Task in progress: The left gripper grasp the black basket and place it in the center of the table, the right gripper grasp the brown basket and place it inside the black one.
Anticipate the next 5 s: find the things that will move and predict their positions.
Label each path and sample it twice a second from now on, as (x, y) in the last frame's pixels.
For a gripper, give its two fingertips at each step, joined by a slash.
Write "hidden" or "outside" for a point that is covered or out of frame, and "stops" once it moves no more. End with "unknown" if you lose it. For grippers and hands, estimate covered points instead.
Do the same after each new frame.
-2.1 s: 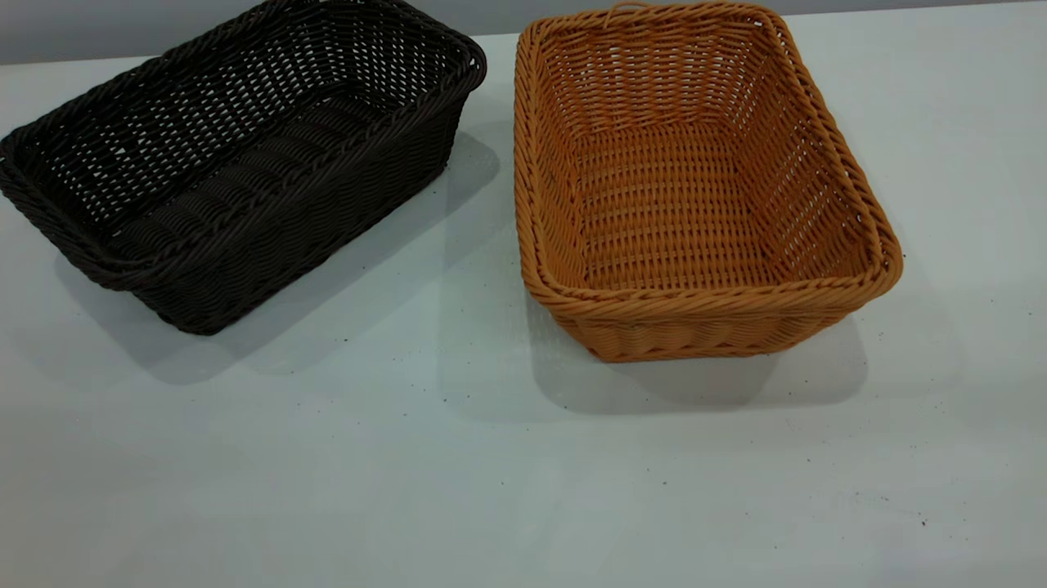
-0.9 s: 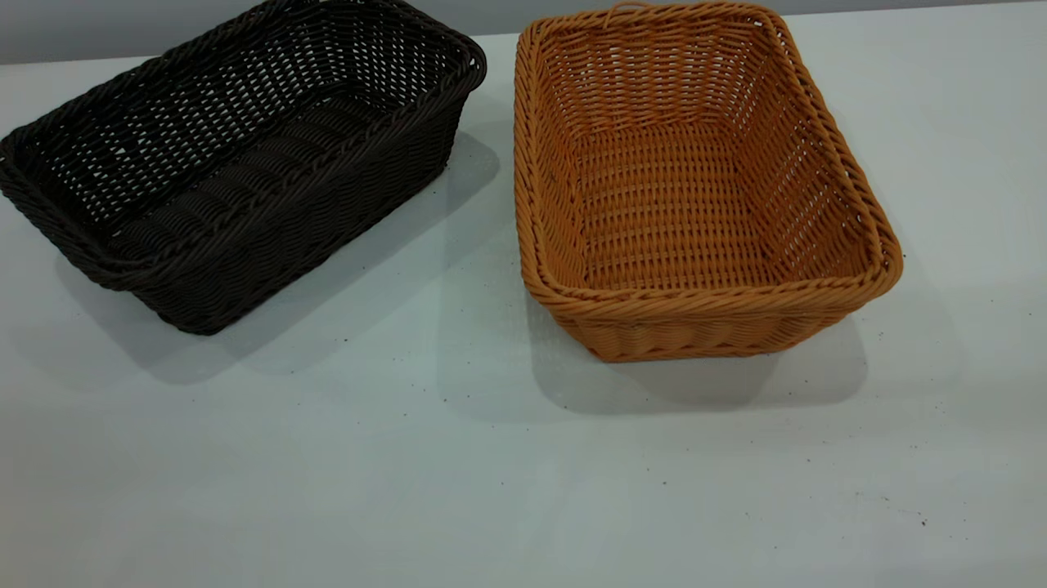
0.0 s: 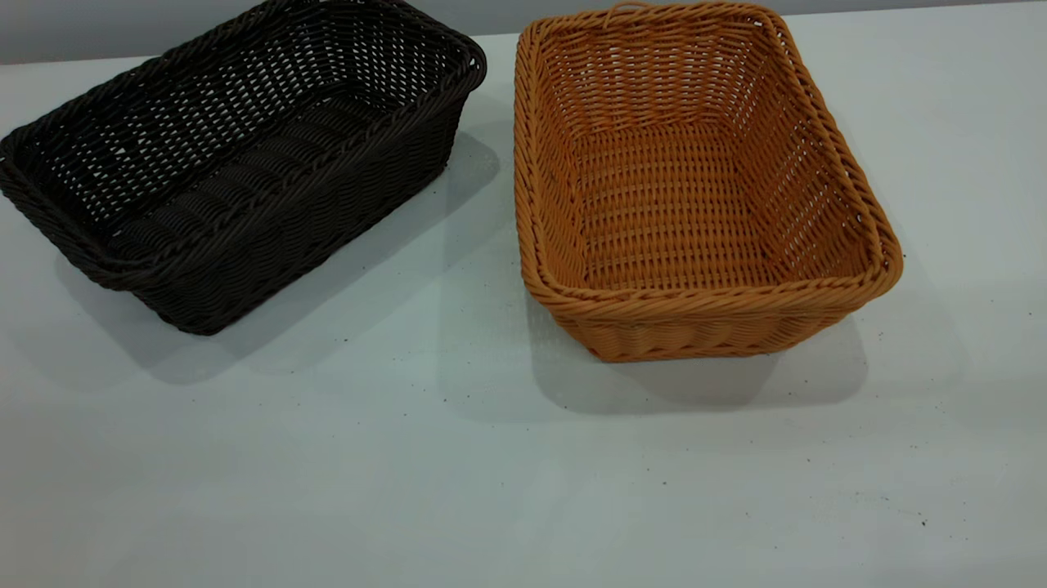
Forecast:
right gripper: outside outside outside outside outside (699, 99)/(736, 247) (648, 211)/(683, 331) (648, 218)/(679, 328) (670, 218)/(689, 323) (689, 240)/(703, 343) (675, 281)/(692, 383)

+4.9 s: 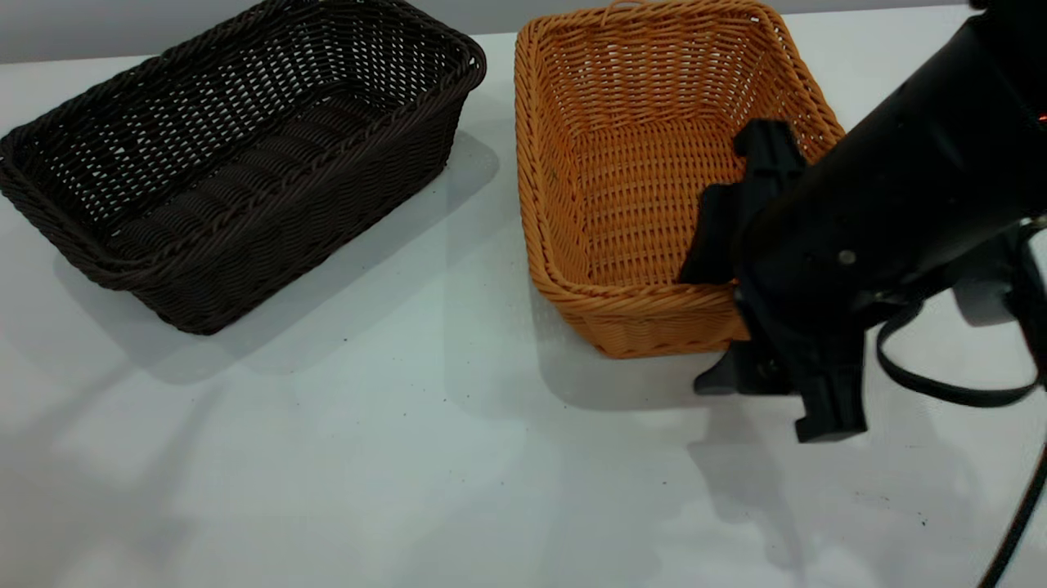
brown wicker basket: (700, 180) (700, 180) (700, 180) (710, 168) (772, 115) (772, 65) (793, 52) hidden hidden hidden hidden
left gripper: outside outside outside outside outside outside outside outside (74, 134)/(164, 131) (127, 174)/(210, 208) (153, 199)/(209, 251)
right gripper: (679, 281)/(695, 385) (665, 280)/(682, 377) (672, 286)/(682, 359) (703, 283)/(703, 319) (781, 219)/(781, 252) (847, 148)/(851, 185) (898, 134)/(926, 157) outside outside outside outside

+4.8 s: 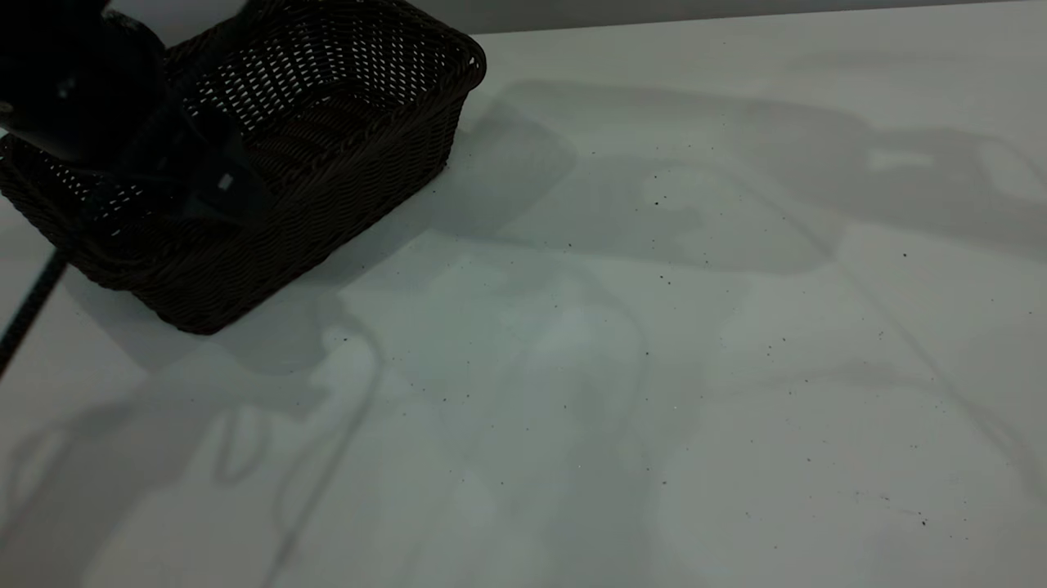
black wicker basket: (242, 163) (242, 163) (240, 154) (259, 153) (311, 167) (422, 214) (459, 241) stops
left gripper: (144, 189)/(213, 245) (163, 208)/(205, 258) (193, 216)/(213, 245) (220, 230)/(238, 259) (261, 252)/(275, 283) (316, 281)/(327, 317) (324, 295)/(333, 334) (327, 305)/(335, 352) (338, 285)/(351, 349) (345, 267)/(366, 342) outside

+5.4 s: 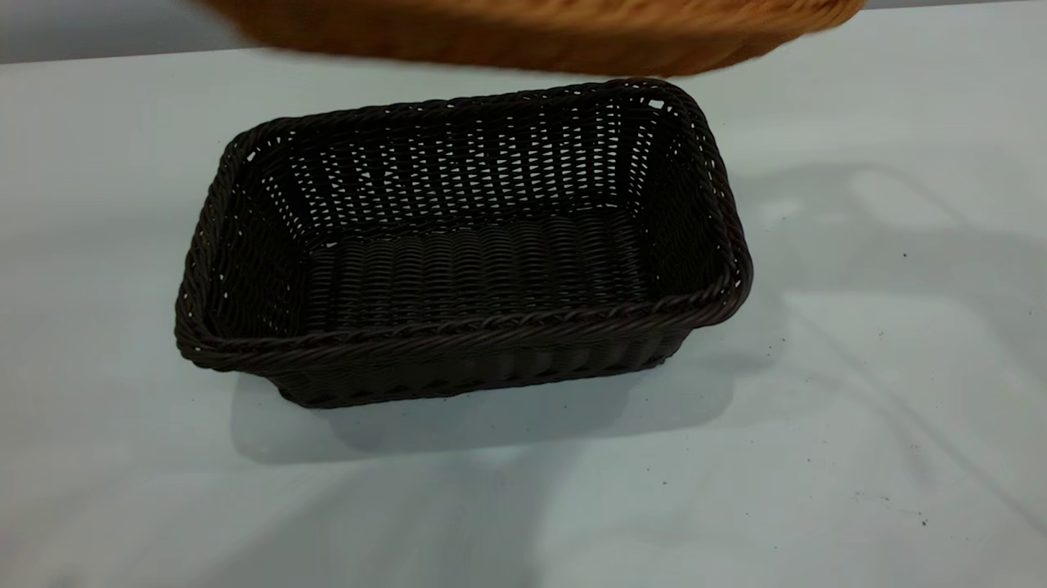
brown wicker basket: (523, 3) (398, 73) (415, 108) (431, 142) (441, 167) (432, 164) (434, 169) stops
right gripper: outside (666, 48)/(713, 44) (666, 94)/(715, 88) (667, 141)/(716, 132) (665, 177)/(715, 165) (656, 179)/(706, 166) (640, 166)/(719, 160) (641, 121)/(738, 129) (677, 56)/(751, 77) outside outside

